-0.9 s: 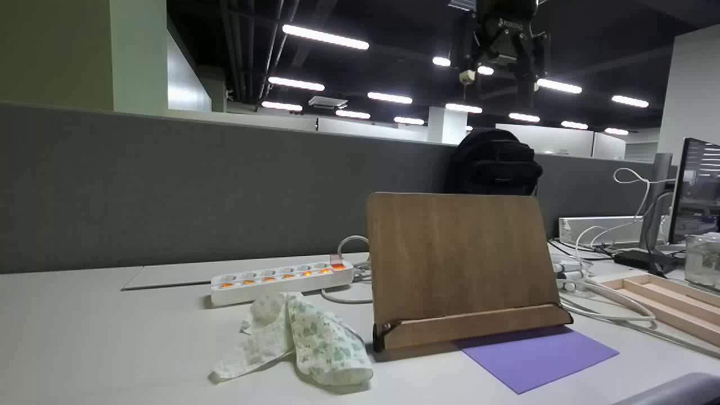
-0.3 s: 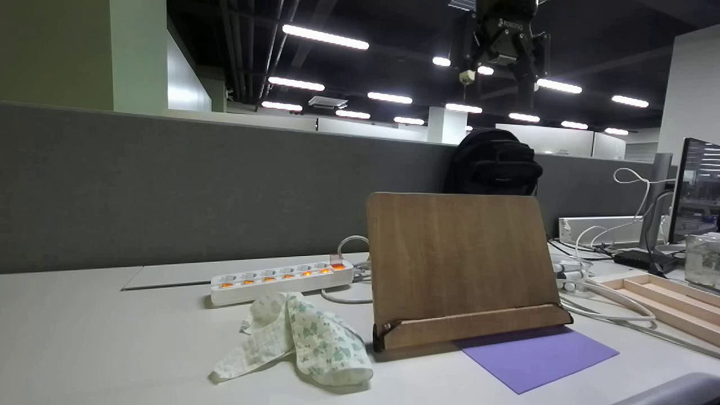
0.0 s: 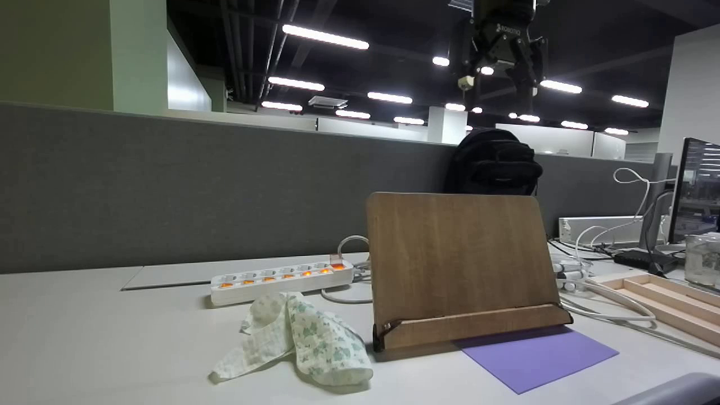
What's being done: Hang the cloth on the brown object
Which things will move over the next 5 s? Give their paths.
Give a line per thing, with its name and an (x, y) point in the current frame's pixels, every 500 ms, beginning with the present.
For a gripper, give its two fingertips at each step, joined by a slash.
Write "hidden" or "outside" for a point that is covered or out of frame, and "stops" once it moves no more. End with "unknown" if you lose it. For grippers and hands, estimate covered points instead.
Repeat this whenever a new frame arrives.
white cloth with green pattern: (299, 340) (299, 340) (299, 340) (299, 340) (299, 340) (299, 340) (300, 340) (295, 337) (291, 319) (316, 247) (348, 176)
gripper: (520, 115)/(474, 110) (480, 168)/(437, 170) (419, 229)/(372, 242) (399, 281)/(350, 299) (390, 309)/(342, 333) (367, 332)/(316, 360) (358, 348)/(323, 369) (342, 352)/(334, 356) (332, 302)/(331, 302) (338, 191)/(337, 191) (358, 121)/(356, 121)

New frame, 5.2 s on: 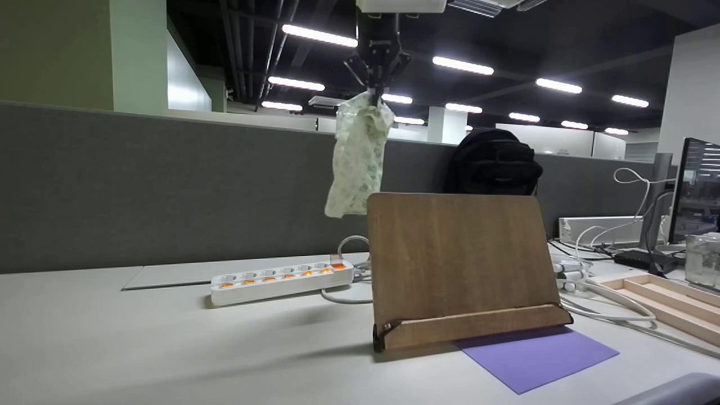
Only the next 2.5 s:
white cloth with green pattern: (359, 154) (413, 138) (448, 155) (460, 171) (464, 204) (468, 237)
gripper: (378, 106)/(376, 106) (433, 83)/(432, 83) (471, 109)/(470, 109) (489, 131)/(488, 132) (517, 162)/(515, 163) (549, 177)/(522, 186)

